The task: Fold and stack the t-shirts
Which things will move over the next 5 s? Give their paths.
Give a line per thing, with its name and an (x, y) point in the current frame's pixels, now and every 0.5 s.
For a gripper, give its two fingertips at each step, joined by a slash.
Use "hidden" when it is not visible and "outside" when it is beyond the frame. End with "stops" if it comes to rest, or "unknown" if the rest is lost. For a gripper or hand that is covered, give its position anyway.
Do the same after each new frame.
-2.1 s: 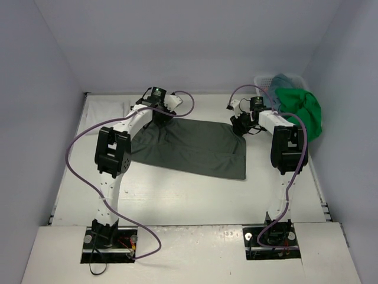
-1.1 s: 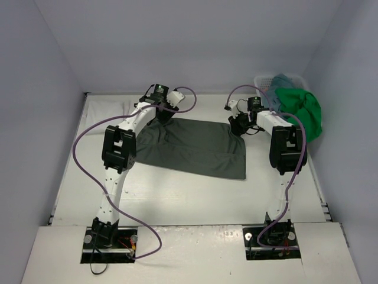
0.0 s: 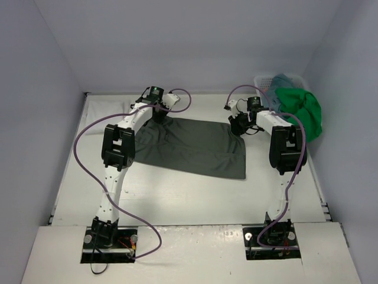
left gripper: (159, 123)/(162, 121) (157, 120)/(160, 118) (155, 116)/(158, 115) (154, 117)/(157, 116) (152, 118)/(156, 117) (151, 121)/(156, 119) (151, 124)/(158, 122) (152, 124)/(159, 121) (149, 122)/(157, 120) stops
right gripper: (234, 133)/(238, 135) (233, 132)/(237, 134) (232, 126)/(236, 129) (233, 125)/(238, 128) (233, 125)/(240, 129) (233, 124)/(240, 128) (231, 124)/(239, 128) (231, 126)/(237, 130) stops

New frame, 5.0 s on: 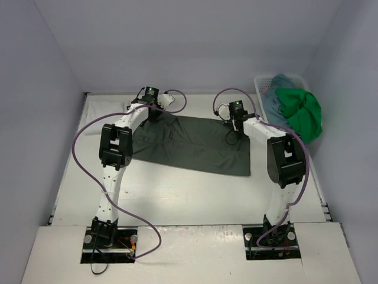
left gripper: (151, 122)/(155, 121) (151, 122)/(154, 121) (147, 119)/(150, 118) (145, 117)/(148, 116) (141, 117)/(144, 116) (137, 121)/(140, 120) (136, 128)/(140, 128) (141, 134)/(146, 134) (142, 133)/(148, 133) stops
right gripper: (232, 127)/(236, 130) (232, 128)/(235, 130) (232, 128)/(235, 130) (232, 130)/(235, 132) (233, 132)/(236, 134) (233, 134)/(236, 135) (234, 136)/(237, 137) (233, 137)/(236, 139) (232, 139)/(235, 141) stops

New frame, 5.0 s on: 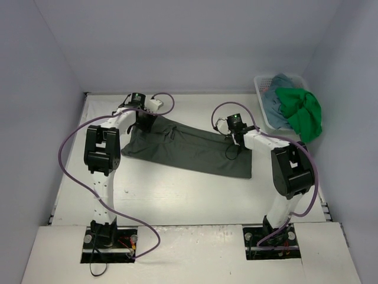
dark grey t-shirt: (185, 148) (185, 148) (185, 148) (184, 148) (184, 150) (185, 152) (186, 153) (186, 155) (186, 157) stops
left gripper: (143, 131)/(149, 131) (143, 129)/(146, 129) (140, 123)/(143, 123) (136, 122)/(139, 122) (135, 130)/(138, 130) (134, 137)/(137, 137) (133, 142)/(136, 142) (132, 151)/(135, 152) (132, 157)/(136, 159) (131, 162)/(136, 164) (130, 157)/(137, 161)
right gripper: (232, 140)/(235, 142) (232, 141)/(235, 143) (232, 142)/(235, 143) (232, 142)/(235, 144) (232, 145)/(235, 147) (233, 150)/(236, 151) (233, 154)/(236, 156) (232, 159)/(236, 161) (230, 161)/(238, 166) (228, 163)/(240, 169) (228, 159)/(243, 167)

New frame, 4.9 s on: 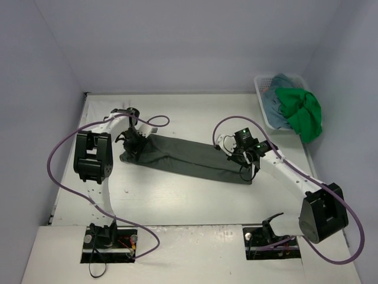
left gripper: (130, 157)/(137, 161) (131, 157)/(138, 161) (133, 156)/(137, 157) (145, 136)/(148, 137) (155, 130)/(159, 130) (166, 124)/(169, 123) (156, 117)/(165, 114) (152, 113)/(163, 113) (156, 118)/(166, 120) (160, 123)/(167, 125) (154, 120)/(160, 122)
right gripper: (229, 159)/(244, 166) (222, 161)/(237, 169) (225, 166)/(233, 170) (213, 177)/(216, 180) (200, 189)/(204, 192) (187, 201)/(191, 203) (180, 193)/(196, 195) (189, 179)/(206, 183) (189, 176)/(207, 181) (187, 179)/(205, 183) (187, 181)/(205, 184)

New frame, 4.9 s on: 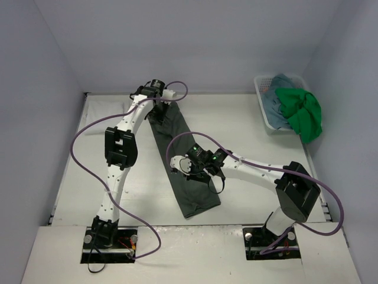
dark grey t-shirt: (183, 160) (183, 160) (182, 160) (182, 160) (182, 160) (182, 160) (182, 160) (182, 160) (182, 159) (180, 158) (178, 152)
left gripper: (157, 121)/(162, 122) (131, 113)/(141, 115) (104, 150)/(113, 153) (102, 158)/(110, 161) (102, 162)/(111, 164) (102, 162)/(111, 164) (100, 162)/(110, 163) (99, 162)/(109, 163) (98, 162)/(108, 163) stops
right gripper: (187, 179)/(205, 183) (185, 190)/(204, 193) (195, 211)/(205, 213) (190, 218)/(198, 220) (185, 224)/(191, 227) (185, 228)/(190, 230) (184, 226)/(189, 228) (184, 223)/(188, 225) (183, 220)/(186, 222) (184, 216)/(187, 217) (179, 195)/(183, 197)

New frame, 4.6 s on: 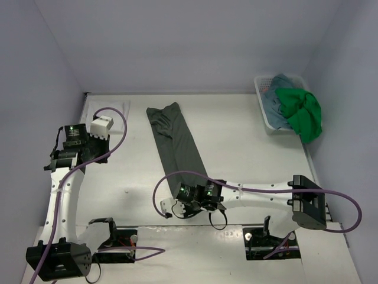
dark grey t-shirt: (180, 157) (177, 151) (175, 144) stops
right gripper: (184, 214)/(188, 216) (177, 188)/(181, 189) (171, 162)/(174, 163) (167, 151)/(171, 152) (166, 148)/(172, 149) (167, 151)/(182, 154) (180, 161)/(195, 164) (177, 167)/(192, 170) (176, 161)/(191, 164) (172, 156)/(188, 160) (172, 160)/(188, 163)

